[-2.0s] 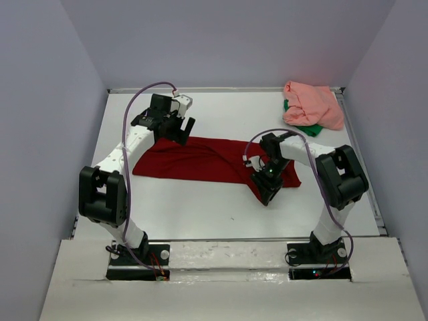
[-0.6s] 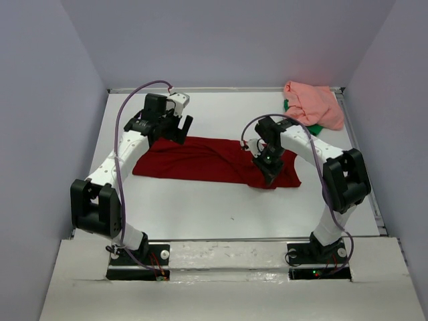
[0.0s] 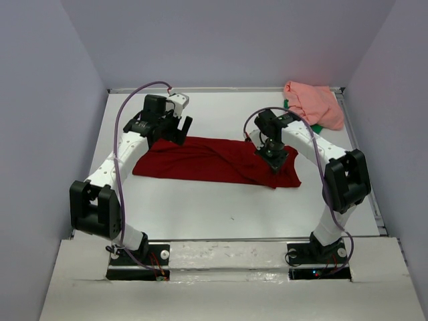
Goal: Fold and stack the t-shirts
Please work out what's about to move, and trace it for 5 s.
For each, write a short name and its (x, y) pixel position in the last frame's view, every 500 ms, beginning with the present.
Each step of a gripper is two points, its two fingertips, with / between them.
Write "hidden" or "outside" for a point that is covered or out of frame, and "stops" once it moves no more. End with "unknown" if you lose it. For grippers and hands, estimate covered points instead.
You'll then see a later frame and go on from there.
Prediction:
robot's left gripper: (166, 128)/(186, 137) (170, 130)/(188, 139) (188, 140)/(201, 148) (211, 134)/(223, 143) (231, 136)/(240, 143) (232, 145)/(241, 151) (232, 143)/(241, 150) (246, 155)/(252, 161) (242, 157)/(248, 163) (247, 161)/(253, 168) (249, 161)/(255, 168)
robot's right gripper: (276, 173)/(276, 173) (277, 169)/(277, 169) (285, 166)/(285, 166) (281, 169)/(281, 169) (275, 174)/(275, 174) (271, 180)/(274, 178) (268, 178)/(279, 172) (280, 160)/(295, 154) (287, 156)/(303, 150) (286, 157)/(301, 152) (285, 158)/(300, 153)

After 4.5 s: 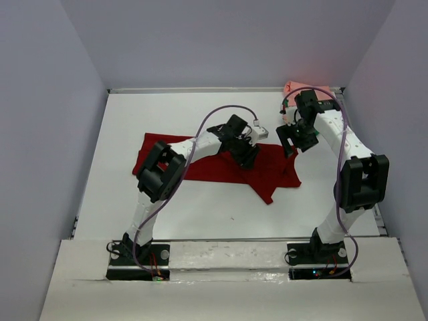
robot's left gripper: (247, 161)/(253, 168) (249, 161)/(255, 168) (249, 163)/(254, 169) (252, 165)/(252, 165) (253, 161)/(253, 161) (252, 155)/(252, 155) (250, 152)/(250, 152) (248, 154)/(248, 154) (246, 157)/(246, 157) stops
robot's right gripper: (286, 158)/(301, 152) (285, 158)/(300, 153) (284, 158)/(300, 153) (285, 161)/(297, 156) (285, 161)/(296, 157) (285, 163)/(295, 159) (283, 167)/(291, 164) (278, 182)/(283, 181) (276, 188)/(281, 187) (276, 185)/(281, 184) (276, 183)/(277, 183)

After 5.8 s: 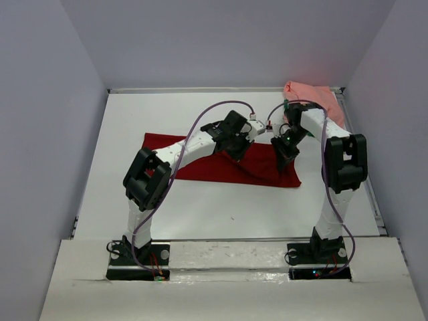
robot's left gripper: (243, 157)/(243, 157) (237, 152)/(237, 152) (237, 150)/(237, 150) (236, 152)/(236, 152) (236, 152)/(236, 152) (223, 146)/(239, 158) (220, 146)/(235, 159) (215, 122)/(233, 135) (193, 123)/(211, 133) (186, 137)/(203, 147) (181, 151)/(197, 161)
robot's right gripper: (278, 170)/(278, 170) (281, 167)/(281, 167) (281, 165)/(281, 165) (284, 161)/(284, 161) (284, 160)/(284, 160) (279, 163)/(291, 158) (279, 162)/(291, 157) (273, 152)/(284, 148) (267, 166)/(277, 161) (270, 172)/(283, 166) (270, 172)/(284, 167)

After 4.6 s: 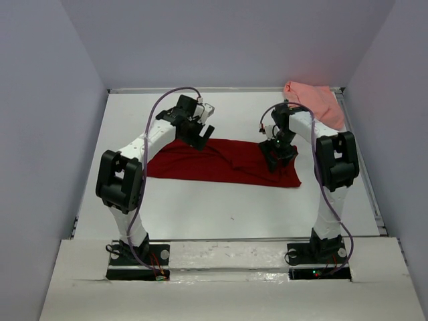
red t-shirt: (216, 161) (216, 160) (213, 156) (203, 151) (198, 149) (198, 148) (199, 148) (210, 159) (223, 172) (234, 179) (239, 180)
robot's left gripper: (185, 138)/(203, 148) (181, 151)/(197, 161) (179, 151)/(195, 160) (172, 147)/(189, 156) (168, 151)/(186, 160) (164, 153)/(181, 162) (169, 160)/(186, 168) (191, 173)/(205, 185) (214, 189)/(225, 201) (242, 196)/(250, 209) (238, 186)/(246, 202)
robot's right gripper: (270, 172)/(283, 167) (269, 172)/(284, 167) (261, 157)/(278, 151) (247, 140)/(262, 134) (238, 132)/(251, 124) (283, 90)/(304, 80) (284, 105)/(305, 94) (283, 112)/(303, 102) (284, 118)/(304, 107) (283, 120)/(302, 110) (277, 127)/(295, 118)

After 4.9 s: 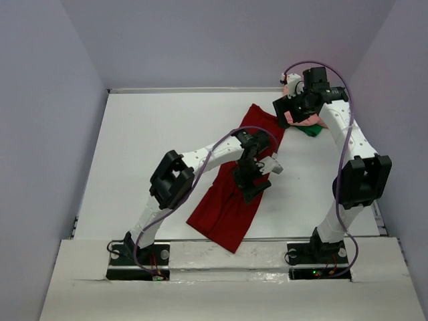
red t-shirt: (239, 180) (239, 180) (239, 180) (238, 180) (237, 177) (235, 171) stops
robot's left gripper: (241, 190)/(249, 205) (219, 154)/(231, 168) (190, 140)/(207, 150) (181, 135)/(198, 144) (173, 136)/(192, 145) (166, 135)/(185, 143) (164, 135)/(183, 143) (165, 139)/(184, 147) (168, 142)/(186, 150) (186, 153)/(202, 162) (211, 173)/(222, 185)
robot's right gripper: (278, 126)/(297, 116) (268, 139)/(283, 133) (259, 127)/(274, 122) (257, 136)/(270, 132) (252, 131)/(263, 128) (245, 120)/(256, 117) (223, 117)/(234, 111) (228, 110)/(240, 100) (241, 112)/(254, 101) (252, 153)/(263, 144) (257, 172)/(267, 166)

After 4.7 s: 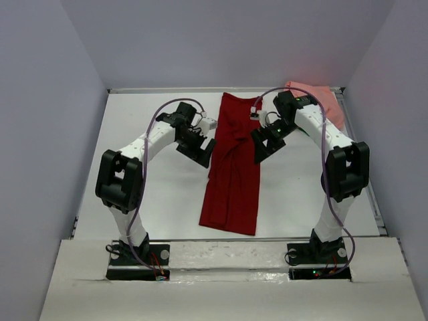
red t-shirt: (234, 168) (234, 168) (234, 168) (234, 168) (234, 168) (235, 164) (235, 159) (236, 153) stops
robot's left gripper: (194, 158)/(209, 167) (211, 175)/(222, 188) (212, 170)/(223, 183) (186, 152)/(203, 162) (171, 147)/(189, 154) (166, 145)/(184, 153) (164, 146)/(182, 153) (163, 146)/(182, 153) (171, 141)/(189, 149) (193, 179)/(206, 191) (199, 190)/(208, 200)
robot's right gripper: (254, 164)/(265, 157) (258, 177)/(269, 171) (247, 158)/(258, 153) (242, 161)/(251, 155) (238, 155)/(248, 149) (236, 152)/(247, 147) (233, 140)/(244, 133) (236, 143)/(248, 136) (248, 139)/(260, 129) (264, 191)/(275, 183) (263, 195)/(274, 190)

